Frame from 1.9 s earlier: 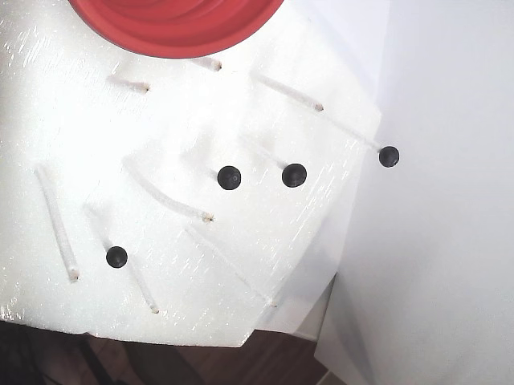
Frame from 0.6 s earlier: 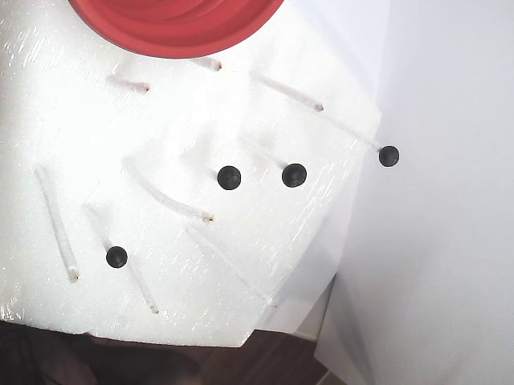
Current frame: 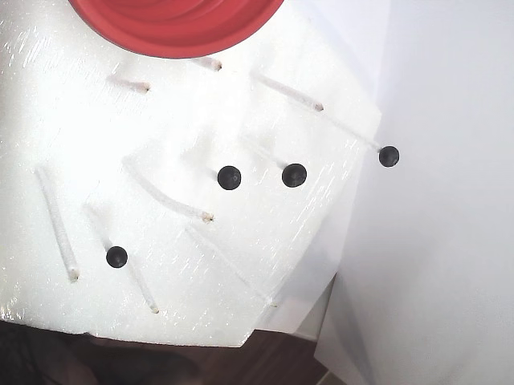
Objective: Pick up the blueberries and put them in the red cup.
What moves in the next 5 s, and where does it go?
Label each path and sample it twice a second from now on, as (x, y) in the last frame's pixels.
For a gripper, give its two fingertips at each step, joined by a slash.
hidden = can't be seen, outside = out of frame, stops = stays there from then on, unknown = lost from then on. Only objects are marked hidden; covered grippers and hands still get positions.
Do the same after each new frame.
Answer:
black gripper with pink fingertips: outside outside outside outside outside (366, 368)/(377, 373) (330, 353)/(342, 358) (304, 332)/(323, 342) (275, 310)/(305, 322) (249, 286)/(285, 297) (237, 258)/(273, 266)

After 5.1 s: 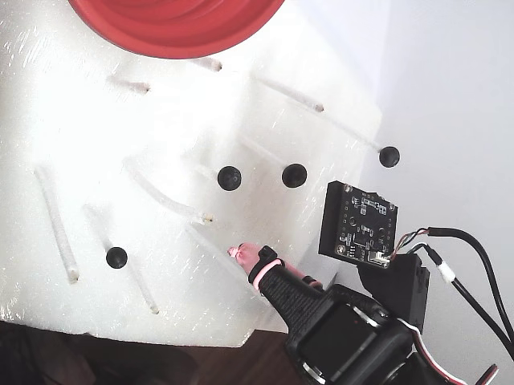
dark blueberry: (229, 177) (229, 177) (229, 177) (229, 177) (229, 177) (229, 177) (228, 175) (231, 176) (241, 179) (262, 175) (273, 156)
black gripper with pink fingertips: (234, 252)/(271, 260) (217, 229)/(257, 236) (212, 211)/(253, 219) (207, 193)/(250, 202) (201, 176)/(245, 187) (195, 167)/(239, 180) (195, 162)/(236, 174) (201, 163)/(240, 174) (211, 166)/(250, 176) (230, 161)/(272, 171) (236, 140)/(282, 150)

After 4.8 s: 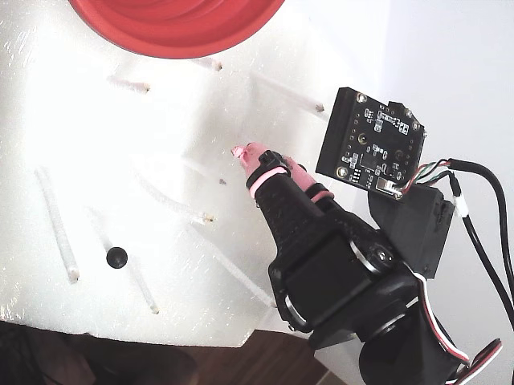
dark blueberry: (274, 166) (271, 140) (260, 103) (249, 66) (239, 28) hidden hidden hidden hidden hidden hidden
black gripper with pink fingertips: (239, 151)/(284, 160) (231, 124)/(279, 133) (219, 83)/(270, 97) (207, 43)/(262, 60) (195, 2)/(254, 23) (220, 13)/(278, 35) (268, 53)/(318, 73) (290, 105)/(339, 120) (304, 157)/(351, 168) (323, 197)/(361, 206) (345, 212)/(375, 227)

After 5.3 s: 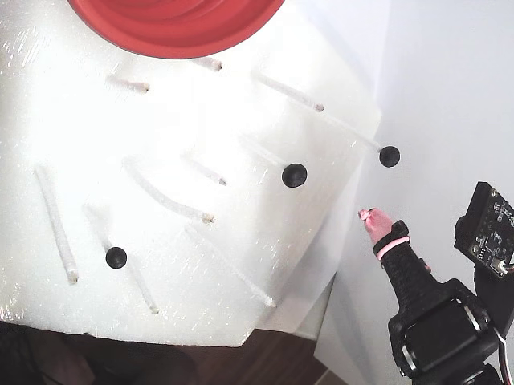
black gripper with pink fingertips: (365, 214)/(391, 235) (369, 190)/(390, 219) (372, 167)/(388, 204) (368, 148)/(384, 186) (370, 143)/(384, 181) (373, 136)/(384, 176) (374, 130)/(384, 171) (370, 129)/(379, 167) (370, 129)/(379, 165) (368, 126)/(378, 161) (388, 127)/(397, 162)

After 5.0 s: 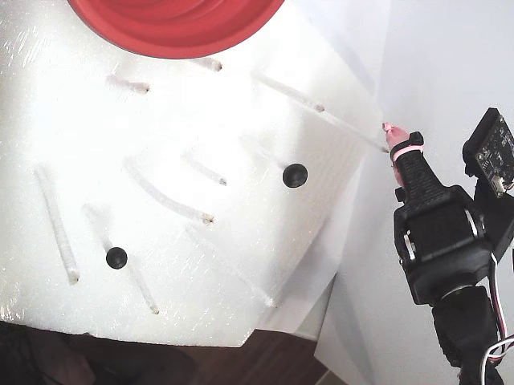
dark blueberry: hidden hidden hidden (325, 98) (313, 67) (259, 38) (239, 14) hidden hidden hidden hidden
black gripper with pink fingertips: (388, 127)/(397, 162) (363, 122)/(378, 157) (324, 102)/(352, 137) (282, 75)/(328, 111) (263, 45)/(316, 76) (202, 19)/(266, 48) (183, 0)/(247, 21) (178, 0)/(251, 10) (210, 24)/(275, 42) (242, 48)/(300, 74) (281, 79)/(335, 109)

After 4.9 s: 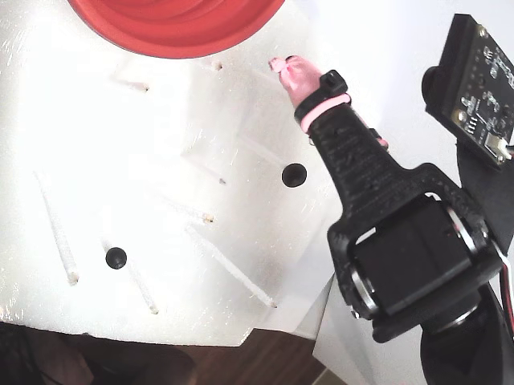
black gripper with pink fingertips: (279, 64)/(335, 96) (286, 119)/(336, 144) (290, 172)/(335, 189) (303, 204)/(342, 219) (308, 220)/(344, 236) (295, 226)/(330, 243) (283, 209)/(315, 232) (282, 184)/(307, 212) (284, 162)/(301, 189) (278, 155)/(295, 181) (277, 154)/(293, 178)

